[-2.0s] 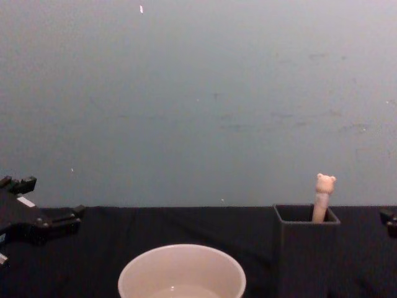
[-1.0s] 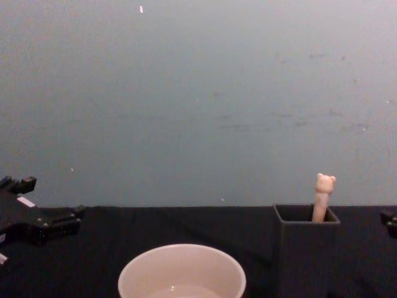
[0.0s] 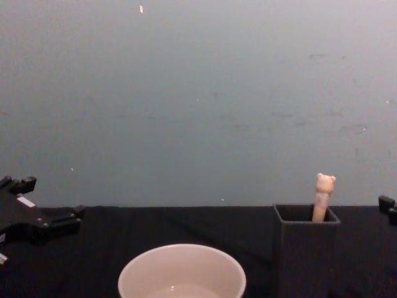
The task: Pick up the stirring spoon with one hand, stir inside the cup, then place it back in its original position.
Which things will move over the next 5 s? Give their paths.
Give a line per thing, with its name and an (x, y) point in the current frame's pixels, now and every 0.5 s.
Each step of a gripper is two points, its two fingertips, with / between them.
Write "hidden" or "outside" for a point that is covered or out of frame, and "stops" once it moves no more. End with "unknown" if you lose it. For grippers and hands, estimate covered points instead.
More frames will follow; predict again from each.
metal spoon with bear-topped handle: (315, 241) (315, 241) (315, 241) (315, 241) (315, 241) (315, 241) (315, 241) (315, 241) (318, 241) (318, 238) (316, 217)
robot's right gripper: (385, 203)/outside (363, 203)/outside (333, 198)/(370, 182) (320, 189)/(355, 178) (309, 192)/(343, 181) (306, 193)/(340, 182) (307, 193)/(340, 182) (311, 190)/(334, 183) (321, 188)/(329, 186) (321, 188)/(329, 186) (316, 170)/(324, 169)

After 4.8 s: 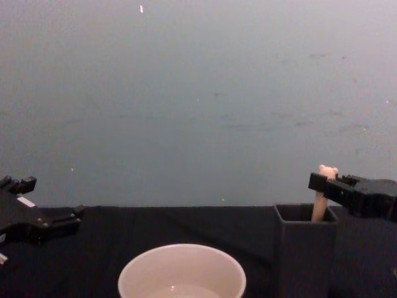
metal spoon with bear-topped handle: (314, 233) (319, 194) (326, 148) (305, 126) (268, 151) (232, 194) (196, 238) (176, 251) (170, 241) (196, 239) (195, 262)
robot's right gripper: (316, 181)/(324, 179) (323, 145)/(330, 144) (340, 90)/(347, 90) (326, 62)/(334, 63) (265, 86)/(273, 86) (223, 134)/(231, 132) (195, 178)/(203, 174) (168, 197)/(176, 192) (162, 185)/(171, 181) (190, 180)/(199, 177) (194, 201)/(202, 196)

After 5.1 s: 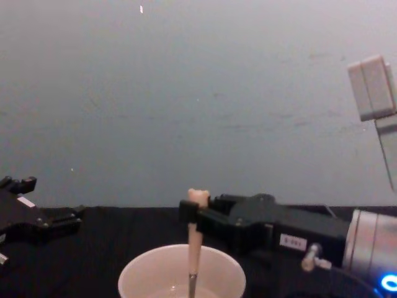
metal spoon with bear-topped handle: (193, 268) (171, 263) (182, 260) (194, 258) (197, 258) (175, 250) (194, 233) (215, 237) (185, 253) (169, 241) (180, 244)
robot's right gripper: (186, 209)/(195, 203) (159, 205)/(168, 200) (174, 188)/(182, 184) (197, 185)/(206, 181) (188, 200)/(197, 195) (161, 191)/(170, 187) (184, 175)/(193, 172) (208, 178)/(217, 176) (178, 193)/(187, 189) (159, 185)/(168, 182) (189, 173)/(198, 170)

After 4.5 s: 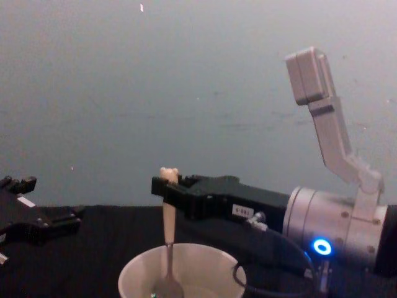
metal spoon with bear-topped handle: (169, 241) (180, 244) (190, 247) (194, 243) (193, 235) (200, 214) (223, 178) (253, 149) (283, 131) (304, 134) (312, 148)
robot's right gripper: (159, 185)/(168, 182) (189, 173)/(198, 170) (192, 185)/(200, 182) (178, 179)/(188, 176) (179, 176)/(188, 173) (194, 154)/(203, 153) (219, 115)/(229, 114) (258, 90)/(266, 91) (290, 71)/(299, 72) (314, 74)/(323, 75) (320, 88)/(329, 89)

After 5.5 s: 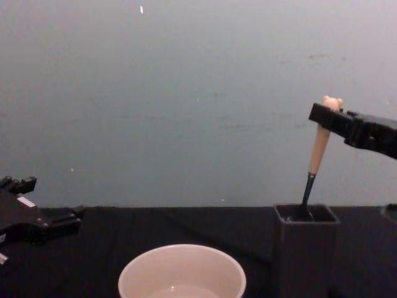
metal spoon with bear-topped handle: (313, 173) (311, 200) (310, 220) (310, 229) (312, 232) (312, 233) (315, 241) stops
robot's right gripper: (317, 114)/(326, 114) (314, 142)/(322, 142) (311, 166)/(319, 166) (311, 174)/(319, 174) (313, 179)/(322, 179) (313, 178)/(321, 178) (303, 177)/(327, 178) (296, 178)/(335, 178) (303, 145)/(346, 143) (350, 126)/outside (368, 203)/outside

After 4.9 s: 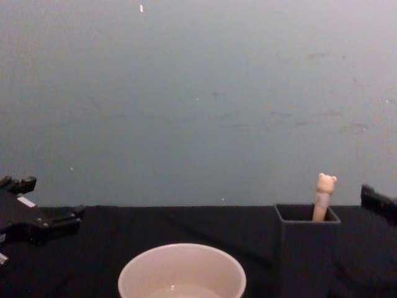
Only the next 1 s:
robot's right gripper: (368, 191)/outside (367, 220)/outside (367, 218)/outside

